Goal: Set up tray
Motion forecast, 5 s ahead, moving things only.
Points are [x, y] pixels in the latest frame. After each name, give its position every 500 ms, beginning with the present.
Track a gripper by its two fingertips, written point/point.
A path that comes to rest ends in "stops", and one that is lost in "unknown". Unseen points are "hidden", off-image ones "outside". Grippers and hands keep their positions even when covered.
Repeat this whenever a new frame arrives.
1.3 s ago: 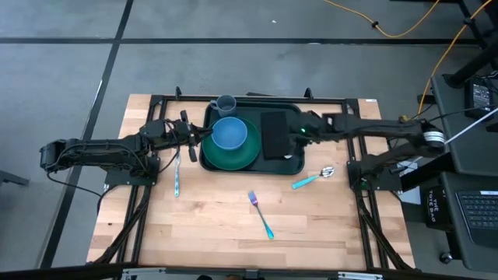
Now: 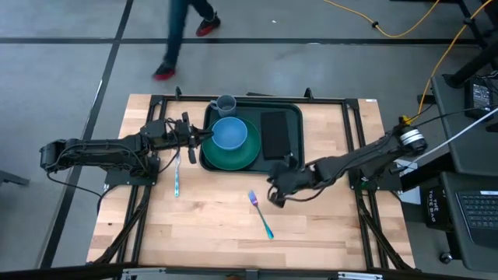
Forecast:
robot's left gripper: [214, 133]/[214, 134] [214, 133]/[214, 134] [214, 133]/[214, 134] [215, 145]/[215, 146] [215, 154]/[215, 154] [207, 158]/[207, 158] stops
robot's right gripper: [267, 181]/[268, 181] [262, 198]/[262, 198] [264, 202]/[264, 201] [264, 202]/[265, 201] [263, 200]/[264, 199] [263, 199]/[264, 197] [261, 204]/[264, 199] [258, 210]/[266, 199] [258, 212]/[265, 203] [259, 213]/[266, 203] [262, 209]/[268, 200]

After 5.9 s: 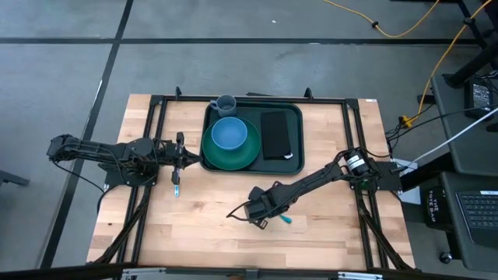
iridescent metal fork: [268, 210] [267, 207] [266, 203] [264, 199] [263, 192] [265, 172] [272, 152] [276, 141] [276, 139] [276, 136] [275, 135]
robot's left gripper: [203, 159]/[203, 159] [203, 159]/[203, 159] [203, 159]/[203, 159] [203, 159]/[203, 159] [203, 159]/[203, 160] [203, 157]/[203, 158] [202, 145]/[202, 145] stops
robot's right gripper: [266, 207]/[266, 206] [264, 209]/[264, 209] [260, 199]/[260, 199] [255, 193]/[255, 193] [251, 189]/[251, 188] [249, 167]/[249, 167] [262, 140]/[262, 140] [272, 127]/[273, 126] [275, 120]/[275, 120] [275, 127]/[275, 126] [275, 129]/[275, 129]

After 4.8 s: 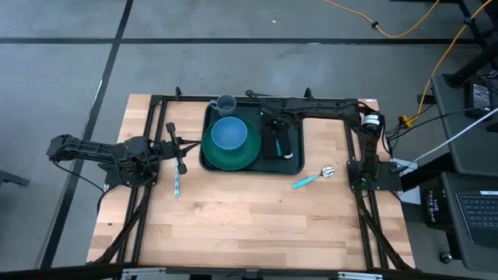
robot's right gripper: [275, 129]/[275, 129] [275, 128]/[276, 128] [274, 129]/[275, 129] [273, 130]/[274, 130] [273, 129]/[274, 129] [274, 129]/[275, 129] [273, 129]/[275, 128] [276, 123]/[278, 123] [280, 130]/[282, 129] [290, 153]/[290, 153] [296, 179]/[296, 179]

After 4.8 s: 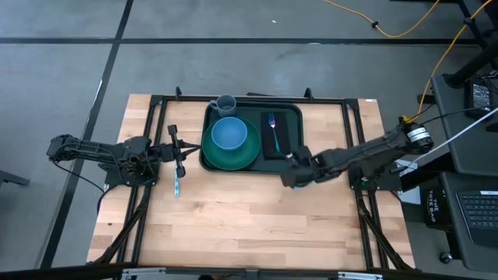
robot's right gripper: [294, 171]/[294, 171] [305, 188]/[305, 188] [313, 187]/[314, 187] [311, 182]/[312, 183] [309, 177]/[315, 180] [304, 180]/[310, 184] [305, 177]/[311, 182] [304, 180]/[310, 184] [305, 182]/[311, 184] [307, 184]/[314, 184] [309, 187]/[315, 185]

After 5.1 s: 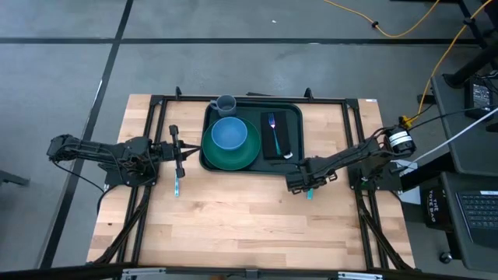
spoon with turquoise handle: [311, 177] [310, 177] [310, 177] [310, 177] [310, 177] [310, 177] [310, 177] [311, 176] [318, 171] [316, 162] [298, 159]
robot's right gripper: [309, 187]/[316, 185] [306, 185]/[313, 184] [306, 183]/[313, 183] [307, 182]/[314, 182] [308, 179]/[315, 178] [307, 178]/[314, 178] [309, 178]/[313, 178] [311, 177]/[313, 177] [319, 174]/[321, 174] [317, 160]/[319, 159] [294, 159]/[295, 157]

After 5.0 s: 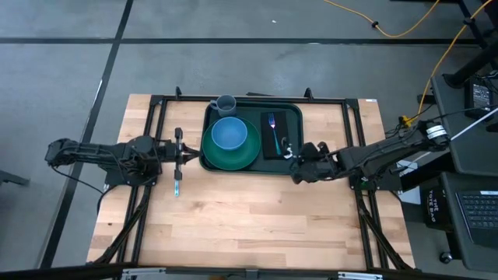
spoon with turquoise handle: [298, 159] [288, 158] [278, 152] [273, 145] [269, 139] [271, 132] [274, 125] [273, 124] [271, 126] [268, 128] [267, 129]
robot's left gripper: [204, 154]/[204, 154] [203, 148]/[203, 148] [203, 147]/[203, 147] [203, 147]/[203, 147] [202, 146]/[202, 146] [197, 142]/[197, 142] stops
robot's right gripper: [294, 159]/[295, 157] [281, 159]/[282, 157] [272, 150]/[273, 148] [269, 142]/[271, 141] [265, 136]/[266, 135] [265, 132]/[266, 130] [270, 122]/[272, 121] [270, 123]/[272, 122] [265, 128]/[267, 128] stops

